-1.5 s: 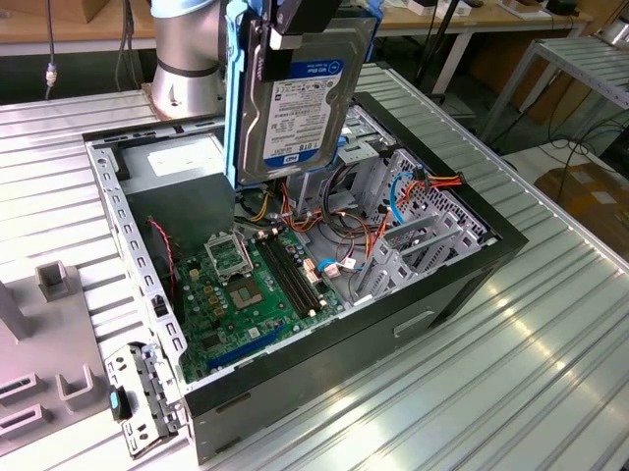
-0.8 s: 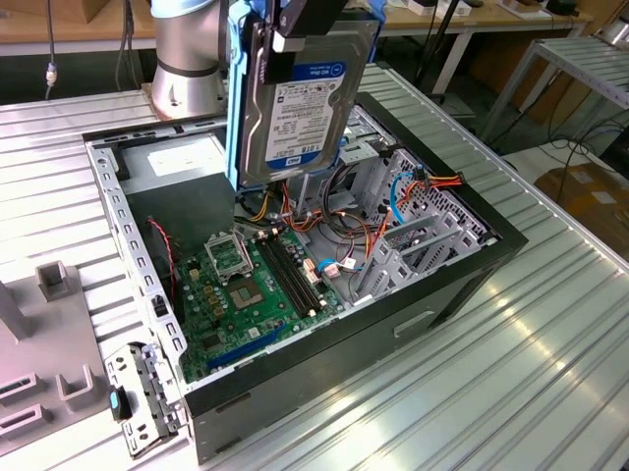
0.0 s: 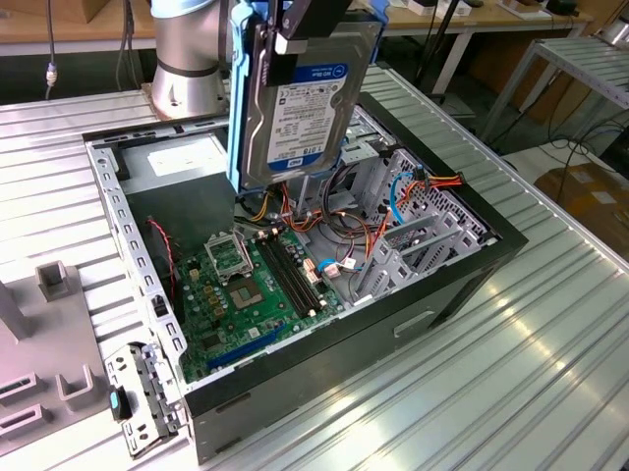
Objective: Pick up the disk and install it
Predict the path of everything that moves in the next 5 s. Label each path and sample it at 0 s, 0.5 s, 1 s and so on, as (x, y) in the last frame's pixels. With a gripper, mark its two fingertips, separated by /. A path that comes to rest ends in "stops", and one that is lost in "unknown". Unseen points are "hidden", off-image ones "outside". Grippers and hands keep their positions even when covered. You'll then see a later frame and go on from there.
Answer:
hard disk in blue caddy: (300, 100) (304, 101) (307, 102) (311, 103) (315, 104) (320, 106) (326, 107) (331, 108) (345, 109) (358, 110) (368, 112)
gripper: (264, 62)/(281, 83) (266, 64)/(283, 85) (268, 65)/(286, 86) (272, 67)/(289, 88) (281, 68)/(298, 89) (287, 70)/(304, 90) (291, 71)/(309, 92) (298, 72)/(316, 93) (312, 73)/(330, 93) (330, 75)/(349, 94) (343, 78)/(361, 97)

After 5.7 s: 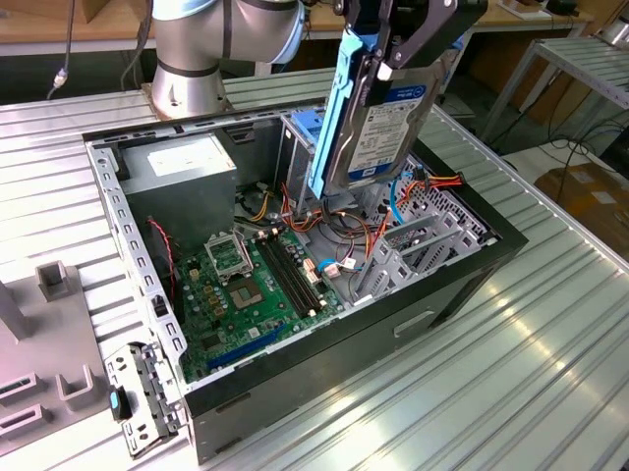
hard disk in blue caddy: (382, 118) (387, 123) (393, 128) (400, 132) (405, 137) (411, 142) (418, 146) (425, 150) (431, 154) (438, 158) (443, 163)
gripper: (355, 83)/(374, 102) (359, 89)/(378, 107) (367, 95)/(385, 113) (375, 100)/(393, 118) (382, 103)/(400, 121) (386, 110)/(405, 128) (391, 119)/(409, 137) (402, 125)/(420, 143) (414, 127)/(433, 144) (424, 128)/(443, 146) (433, 134)/(452, 151)

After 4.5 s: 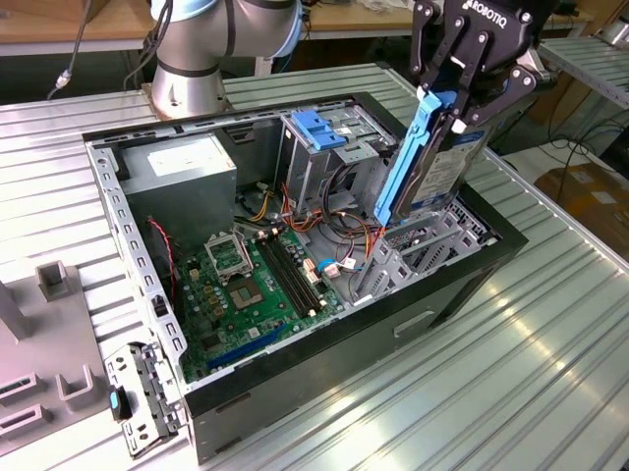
hard disk in blue caddy: (438, 158) (443, 163) (447, 168) (449, 171) (447, 173) (446, 175) (445, 177) (444, 179) stops
gripper: (424, 128)/(443, 146) (433, 134)/(452, 151) (439, 139)/(457, 156) (440, 145)/(458, 162) (437, 150)/(455, 167) (436, 153)/(453, 171) (436, 154)/(454, 171) (435, 154)/(453, 171) stops

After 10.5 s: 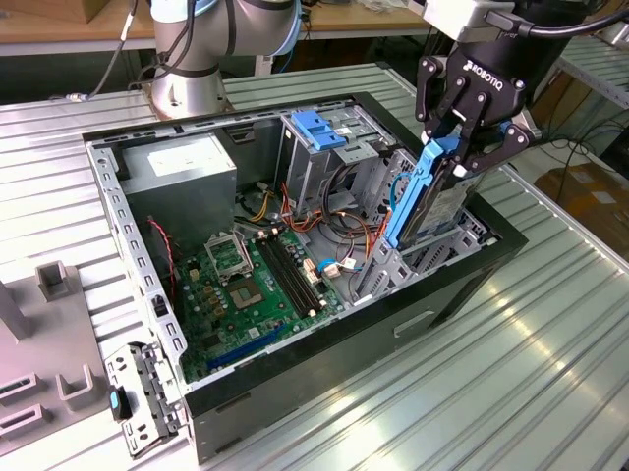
hard disk in blue caddy: (439, 186) (429, 207) (402, 257) stops
gripper: (428, 167)/(445, 184) (428, 167)/(445, 184) (425, 162)/(450, 187) (432, 172)/(442, 182) (436, 180)/(437, 180) (436, 180)/(437, 180) (437, 180)/(437, 180) (438, 186)/(439, 186) (440, 191)/(440, 191) (442, 195)/(443, 195) (441, 200)/(442, 200)

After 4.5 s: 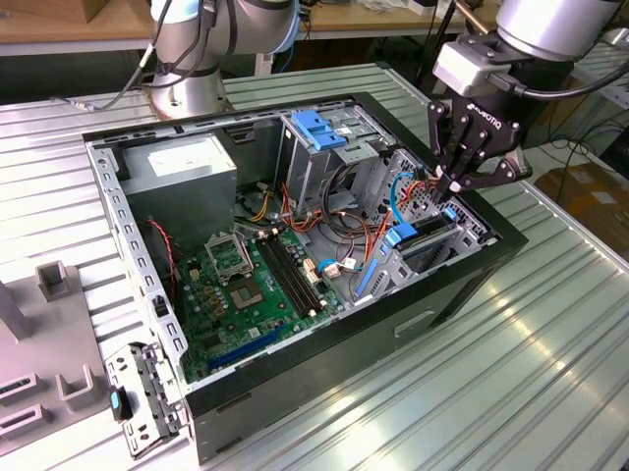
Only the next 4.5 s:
gripper: (442, 195)/(443, 195) (441, 200)/(442, 200) (436, 208)/(437, 209) (432, 215)/(433, 215) (429, 221)/(429, 221) (426, 225)/(426, 225) (431, 217)/(432, 217) stops

